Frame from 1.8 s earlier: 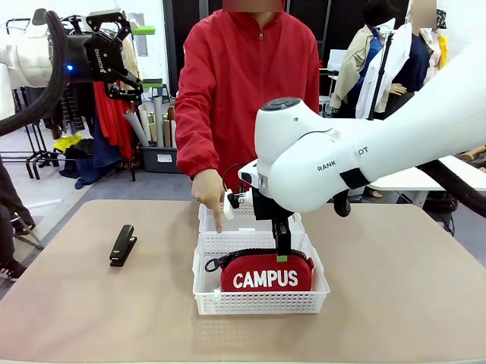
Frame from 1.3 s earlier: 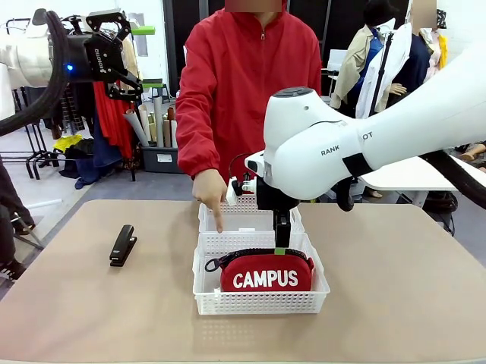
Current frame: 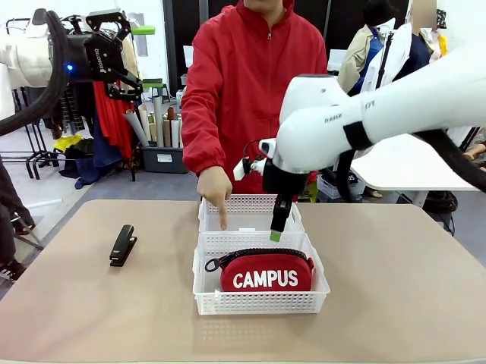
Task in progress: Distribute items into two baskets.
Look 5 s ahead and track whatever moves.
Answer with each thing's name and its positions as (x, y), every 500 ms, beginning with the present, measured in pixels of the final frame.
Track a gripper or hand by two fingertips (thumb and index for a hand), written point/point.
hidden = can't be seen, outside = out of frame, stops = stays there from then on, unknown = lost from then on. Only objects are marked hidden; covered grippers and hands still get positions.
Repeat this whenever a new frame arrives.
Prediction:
hand on the left: (228, 199)/(224, 229) (220, 200)/(216, 222) (213, 202)/(207, 214) (207, 203)/(200, 209) (206, 204)/(200, 209) (205, 205)/(199, 210) (204, 205)/(198, 210) (203, 204)/(197, 210) (201, 204)/(195, 210) (199, 203)/(194, 209) (188, 163)/(192, 165)
robot's right gripper: (282, 219)/(274, 238) (318, 209)/(296, 209) (334, 196)/(309, 183) (330, 202)/(306, 189) (327, 170)/(310, 143) (351, 117)/(345, 83) (360, 89)/(363, 50) (352, 76)/(357, 35) (345, 78)/(351, 34) (339, 86)/(345, 42) (339, 87)/(345, 43)

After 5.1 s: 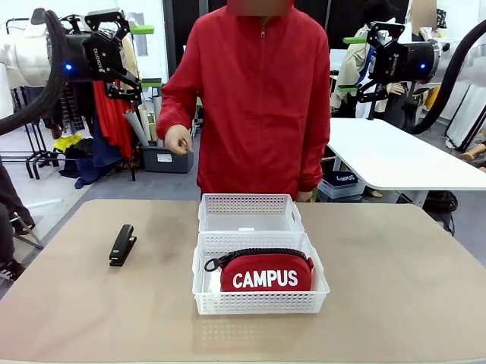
hand on the left: (184, 150)/(191, 151) (161, 187)/(137, 208) (161, 190)/(137, 212) (165, 186)/(140, 208) (171, 185)/(147, 207) (172, 185)/(148, 207) (173, 185)/(149, 207) (174, 184)/(150, 206) stops
hand on the right: (298, 203)/(302, 209) (288, 199)/(290, 206) (286, 197)/(288, 204) (293, 195)/(294, 201) (303, 194)/(302, 201) stops
robot's left gripper: (155, 34)/(162, 81) (155, 34)/(162, 81) (155, 34)/(162, 81) (155, 34)/(162, 81) (155, 34)/(162, 81) (159, 54)/(159, 99) (158, 91)/(143, 127) (144, 138)/(115, 155) (133, 164)/(100, 172) (134, 164)/(101, 173) (131, 184)/(98, 191)

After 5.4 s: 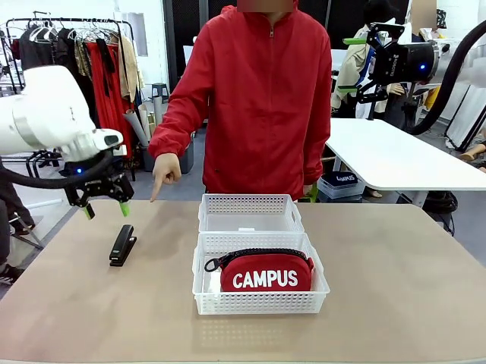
black stapler: (123, 246) (123, 246) (122, 246) (121, 246) (120, 244) (120, 216) (121, 172) (121, 137) (123, 108) (125, 94) (125, 94)
hand on the left: (175, 180)/(151, 202) (175, 180)/(151, 202) (176, 180)/(152, 202) (178, 180)/(154, 202) (179, 180)/(155, 201) (179, 180)/(155, 200) (178, 179)/(155, 200) (189, 171)/(182, 178) (198, 179)/(200, 180) (200, 200)/(196, 207) (199, 196)/(195, 202)
robot's left gripper: (126, 214)/(94, 216) (129, 234)/(98, 232) (135, 241)/(105, 240) (131, 244)/(114, 243) (128, 244)/(117, 243) (120, 226)/(109, 227) (126, 174)/(114, 175) (133, 139)/(120, 139) (132, 106)/(119, 106) (134, 90)/(120, 90) (135, 91)/(121, 91)

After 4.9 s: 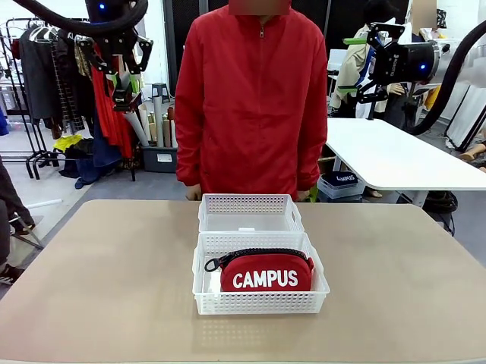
black stapler: (125, 94) (126, 95) (126, 95) (126, 95) (126, 95) (132, 97) (168, 108) (203, 120) (213, 127) (219, 139) (232, 167)
hand on the left: (200, 199)/(195, 206) (201, 184)/(199, 192) (212, 181)/(218, 196) stops
hand on the right: (296, 201)/(298, 207) (294, 199)/(296, 205) (287, 195)/(288, 202) (289, 197)/(290, 204) (294, 197)/(295, 204) (298, 196)/(297, 203) (295, 197)/(295, 204) (293, 198)/(293, 205) stops
robot's left gripper: (135, 91)/(121, 91) (135, 91)/(121, 91) (135, 91)/(121, 91) (135, 91)/(121, 91) (135, 91)/(121, 91) (142, 95)/(129, 94) (171, 105)/(163, 102) (212, 119)/(207, 115) (220, 136)/(216, 131) (223, 138)/(220, 133) (237, 169)/(236, 164)

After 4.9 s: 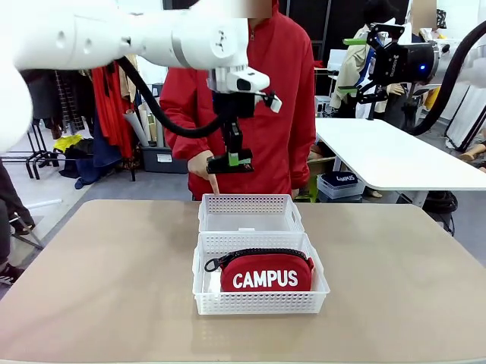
black stapler: (230, 162) (238, 187) (243, 193) (248, 200) (250, 205) (248, 211) (246, 217) (246, 222) stops
robot's left gripper: (234, 164)/(232, 159) (242, 188)/(242, 183) (252, 201)/(252, 196) (254, 206)/(253, 200) (254, 209)/(253, 203) (253, 213)/(251, 208) (250, 223)/(248, 217) (250, 226)/(249, 220) (251, 227)/(248, 214) (252, 223)/(249, 206) (253, 219)/(251, 203)

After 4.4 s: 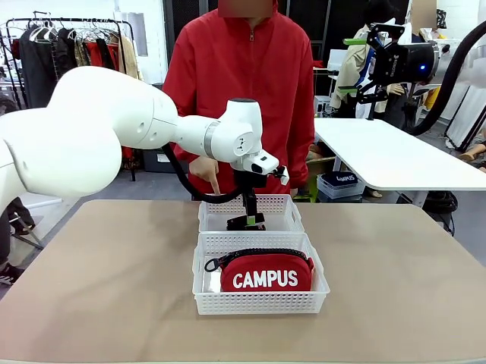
hand on the left: (214, 181)/(219, 198) (215, 179)/(219, 196) (215, 177)/(219, 193) (213, 177)/(218, 193) (212, 176)/(217, 192) (206, 183)/(209, 196) (196, 195)/(194, 204) (188, 204)/(183, 210) (188, 206)/(183, 212) stops
robot's left gripper: (252, 223)/(249, 207) (253, 220)/(250, 204) (253, 216)/(250, 200) (253, 218)/(250, 201) (253, 218)/(250, 201) (253, 218)/(250, 201) (258, 213)/(251, 198) (257, 191)/(239, 180) (245, 170)/(223, 163) (246, 171)/(224, 165) (251, 148)/(226, 152)

